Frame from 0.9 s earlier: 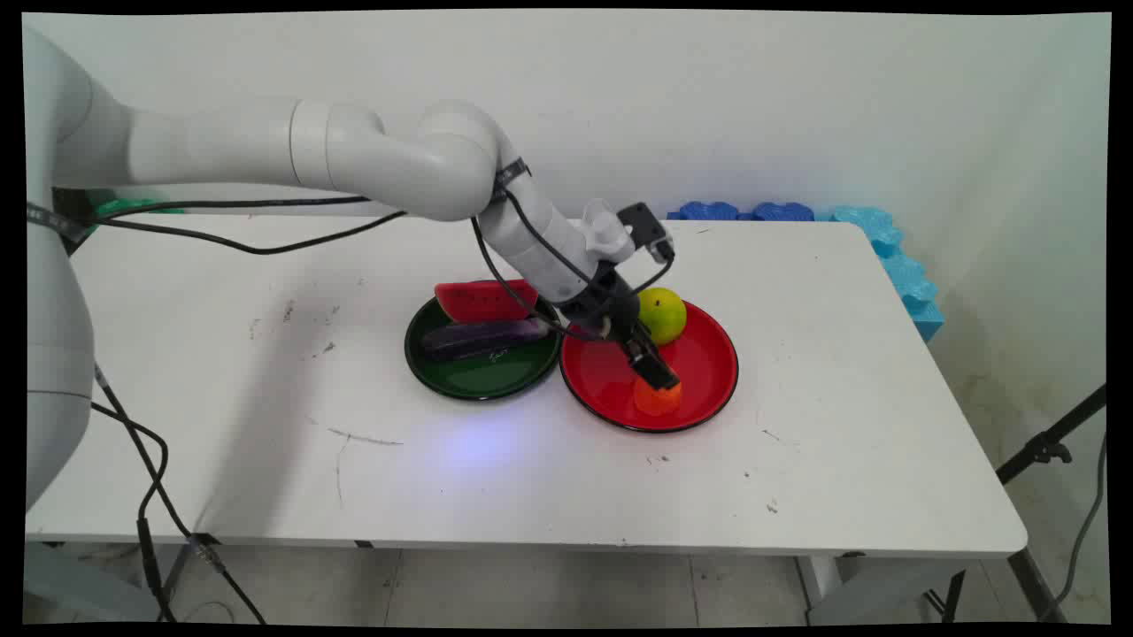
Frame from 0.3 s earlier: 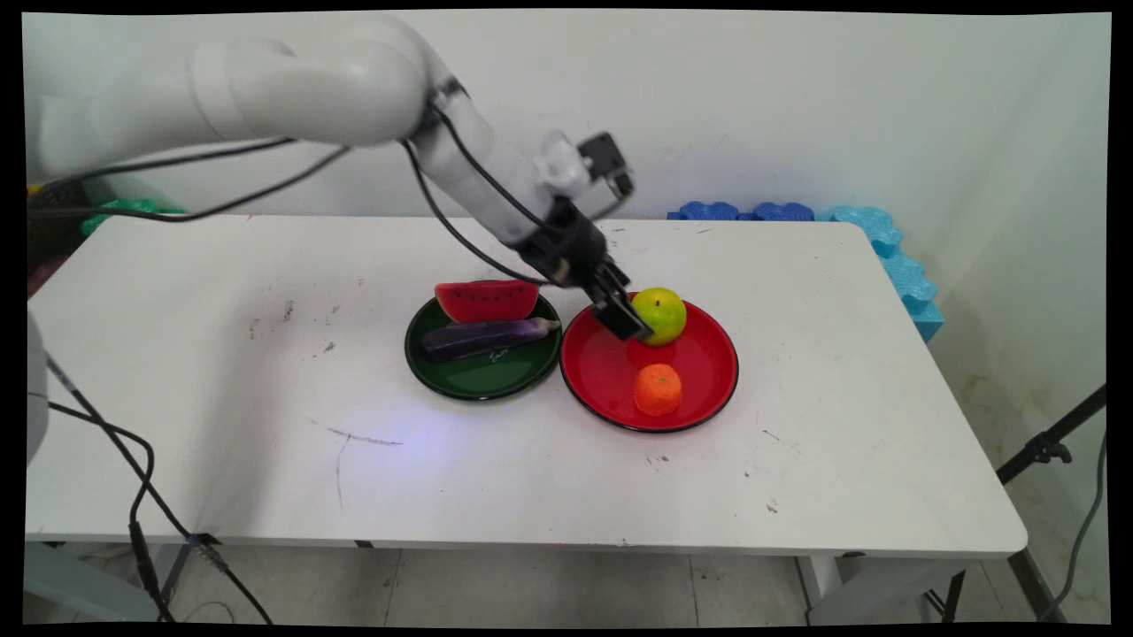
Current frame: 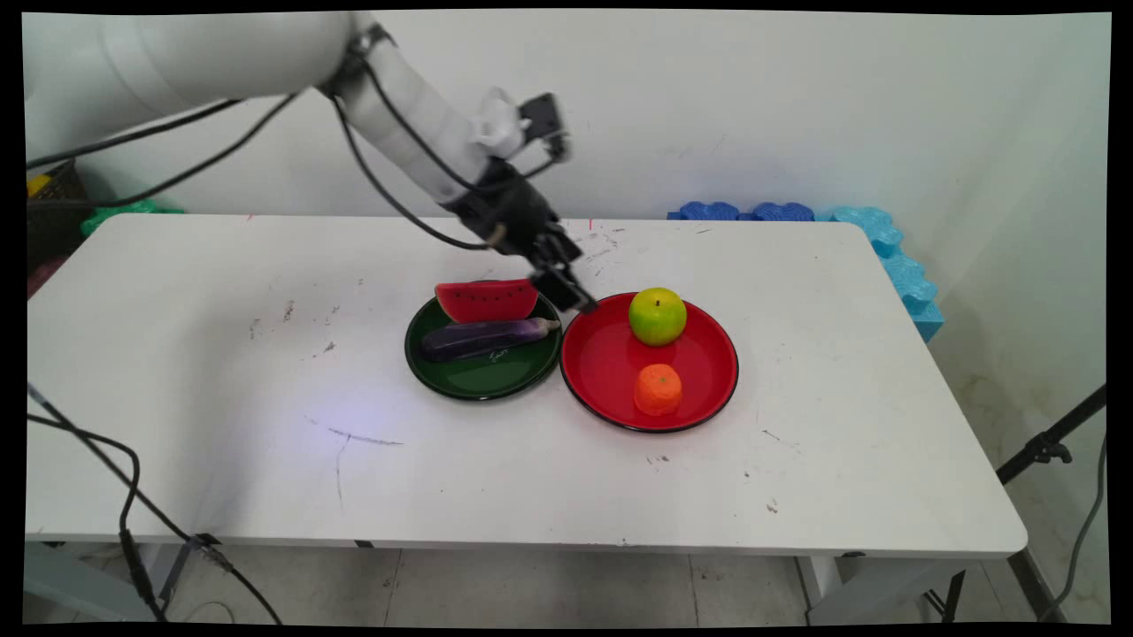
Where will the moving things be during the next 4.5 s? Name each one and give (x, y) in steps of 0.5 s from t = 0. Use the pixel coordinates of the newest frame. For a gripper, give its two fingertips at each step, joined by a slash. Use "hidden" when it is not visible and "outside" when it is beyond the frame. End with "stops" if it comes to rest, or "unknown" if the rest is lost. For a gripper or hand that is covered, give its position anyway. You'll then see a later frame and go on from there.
purple eggplant: (487, 338) (487, 338) (487, 338) (489, 343) (490, 348) (495, 350) (532, 316) (587, 291) (632, 294) (650, 312)
black robot gripper: (579, 311)/(579, 257) (505, 322)/(514, 271) (490, 350)/(496, 301) (493, 356)/(496, 315) (495, 362)/(496, 329) (500, 366)/(498, 339) (534, 328)/(537, 302) (590, 302)/(591, 275) (640, 305)/(636, 278) (659, 324)/(654, 297)

